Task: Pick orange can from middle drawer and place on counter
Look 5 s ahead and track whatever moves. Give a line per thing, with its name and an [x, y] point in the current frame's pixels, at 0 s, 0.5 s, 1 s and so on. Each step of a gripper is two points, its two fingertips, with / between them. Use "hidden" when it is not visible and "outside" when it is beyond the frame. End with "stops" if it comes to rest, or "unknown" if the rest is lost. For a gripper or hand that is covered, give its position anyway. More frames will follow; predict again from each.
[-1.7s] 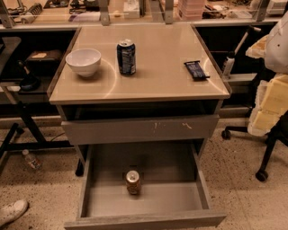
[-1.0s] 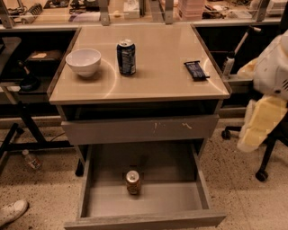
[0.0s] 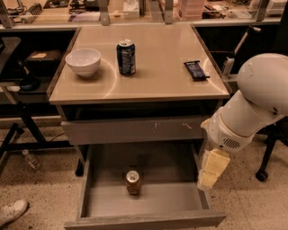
robot gripper: [203, 188]/[201, 125] [190, 193]/[192, 138] [177, 198]/[183, 150] [174, 198]/[181, 152] [165, 198]/[176, 157] [159, 198]/[170, 160] [155, 198]/[166, 160] [150, 198]/[162, 160] [145, 198]/[157, 161] [140, 198]/[151, 161] [137, 198]/[147, 162]

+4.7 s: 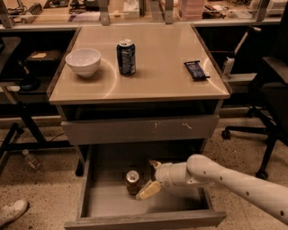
orange can: [133, 182] [133, 182] [133, 182] [133, 182] [133, 182] [134, 181] [134, 181] [133, 175] [133, 168] [134, 161] [134, 159]
robot gripper: [138, 198]/[149, 162] [136, 198]/[147, 162] [134, 198]/[144, 163] [132, 197]/[141, 164] [130, 193]/[138, 167] [128, 189]/[136, 169] [127, 187]/[135, 171] [125, 182]/[134, 165] [125, 176]/[134, 157] [125, 169]/[134, 150] [125, 167]/[135, 147]

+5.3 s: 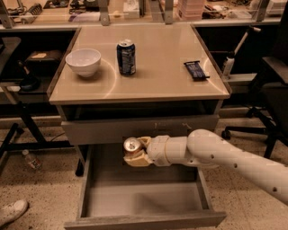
orange can: [135, 152] [138, 137] [141, 127] [144, 119] [149, 105] [157, 87] [165, 70] [162, 62] [159, 62] [157, 63] [157, 64]
robot gripper: [125, 160]/[135, 140] [128, 145]/[139, 125] [130, 135]/[142, 115] [133, 127]/[145, 106] [139, 112]/[152, 91] [147, 94]/[160, 72] [155, 77]/[168, 55] [154, 69]/[165, 49] [151, 67]/[162, 49] [149, 66]/[160, 50] [149, 66]/[160, 51]

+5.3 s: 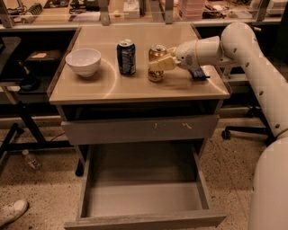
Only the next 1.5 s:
robot gripper: [149, 66]/[160, 51] [149, 66]/[160, 51] [150, 71]/[161, 50] [151, 76]/[163, 49]

